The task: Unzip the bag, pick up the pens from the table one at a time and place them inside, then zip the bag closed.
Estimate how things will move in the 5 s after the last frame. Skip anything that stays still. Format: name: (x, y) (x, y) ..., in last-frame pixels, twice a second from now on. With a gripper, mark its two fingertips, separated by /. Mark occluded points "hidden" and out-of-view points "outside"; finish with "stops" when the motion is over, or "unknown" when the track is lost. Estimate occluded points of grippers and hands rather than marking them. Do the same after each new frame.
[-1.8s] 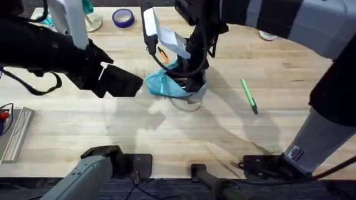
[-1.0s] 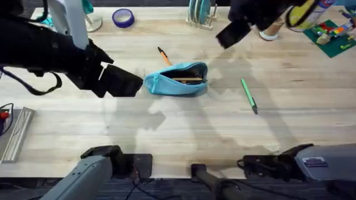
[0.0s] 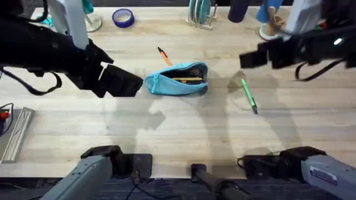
green pen: (249, 96) (249, 96) (249, 96) (249, 96) (249, 96) (249, 92) (236, 53) (219, 55) (202, 67) (192, 75) (188, 80)
robot's right gripper: (244, 60)/(272, 53) (241, 82)/(267, 76) (238, 89)/(261, 84) (238, 90)/(255, 87) (246, 85)/(246, 85) (248, 80)/(248, 80) (239, 37)/(239, 37) (211, 39)/(211, 39) (189, 58)/(189, 58) (184, 70)/(184, 70) (179, 79)/(179, 79)

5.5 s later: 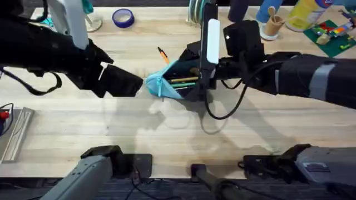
robot's left gripper: (114, 62)/(139, 80) (114, 61)/(139, 80) (114, 61)/(139, 80) (114, 62)/(139, 80) (115, 67)/(140, 85) (114, 56)/(139, 75) (115, 39)/(143, 48) (133, 42)/(157, 38) (144, 36)/(168, 31) (147, 34)/(171, 27) (150, 42)/(175, 35)
robot's right gripper: (178, 89)/(179, 62) (178, 89)/(179, 62) (176, 72)/(187, 46) (196, 69)/(216, 50) (201, 73)/(223, 59) (201, 73)/(223, 59) (203, 78)/(225, 64) (214, 80)/(236, 68) stops

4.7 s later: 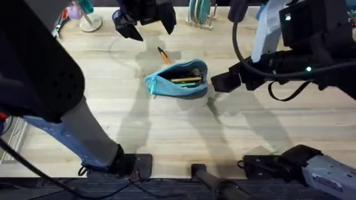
orange pen: (167, 61) (167, 61) (167, 61) (167, 61) (167, 61) (165, 61) (162, 59) (157, 51) (153, 38) (150, 29) (152, 30)
robot's left gripper: (144, 38)/(168, 31) (151, 47)/(175, 41) (151, 58)/(173, 52) (151, 60)/(172, 55) (155, 61)/(171, 57) (162, 59)/(164, 59) (163, 59)/(163, 59) (156, 51)/(157, 51) (153, 35)/(153, 35) (151, 30)/(151, 30) (147, 18)/(147, 18)
robot's right gripper: (214, 79)/(237, 67) (214, 79)/(237, 67) (214, 79)/(237, 68) (214, 79)/(237, 68) (215, 80)/(238, 68) (215, 80)/(238, 68) (215, 81)/(238, 70) (215, 82)/(238, 70) (215, 82)/(238, 70) (215, 82)/(238, 69) (230, 73)/(257, 59)

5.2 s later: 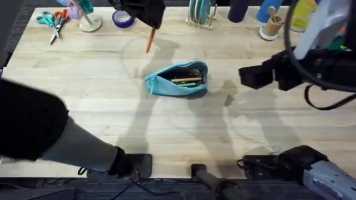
orange pen: (154, 31) (176, 44) (197, 59) (192, 69) (186, 71) (184, 74) (184, 78) stops
robot's left gripper: (156, 24)/(156, 24) (178, 43)/(178, 43) (199, 58)/(199, 58) (196, 70)/(196, 70) (184, 71)/(184, 71) (176, 65)/(185, 78) (175, 62)/(186, 78) (163, 42)/(177, 60) (142, 57)/(157, 83) (113, 72)/(137, 99) (115, 60)/(139, 86)
robot's right gripper: (242, 69)/(272, 57) (250, 65)/(282, 54) (250, 65)/(282, 54) (250, 65)/(282, 54) (250, 65)/(282, 54) (250, 65)/(282, 54) (250, 65)/(282, 54) (250, 65)/(282, 54) (250, 64)/(282, 53) (249, 62)/(280, 52) (248, 62)/(280, 52)

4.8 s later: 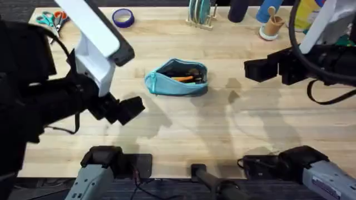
robot's left gripper: (115, 69)/(139, 95) (115, 61)/(139, 86) (116, 68)/(136, 92) (128, 69)/(140, 93) (127, 76)/(138, 100) stops
robot's right gripper: (248, 63)/(280, 52) (248, 62)/(280, 52) (246, 56)/(278, 45) (242, 57)/(272, 47) (224, 63)/(246, 58) (208, 67)/(227, 69) (186, 86)/(210, 80) (180, 81)/(205, 78) (154, 88)/(180, 82) (145, 92)/(170, 86) (143, 85)/(167, 85)

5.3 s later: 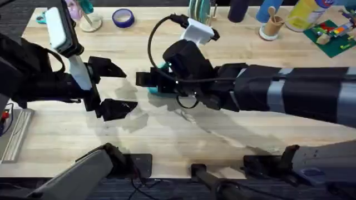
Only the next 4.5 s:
robot's left gripper: (127, 77)/(137, 101) (127, 77)/(137, 101) (127, 77)/(137, 101) (127, 77)/(137, 101) (127, 77)/(137, 101) (127, 77)/(137, 101) (127, 77)/(137, 101) (127, 77)/(137, 101) (125, 74)/(136, 98) (127, 67)/(137, 89)
robot's right gripper: (144, 79)/(167, 81) (150, 78)/(165, 79) (145, 75)/(160, 76) (150, 77)/(156, 77) (153, 77)/(153, 77) (149, 73)/(149, 73) (152, 67)/(152, 67) stops

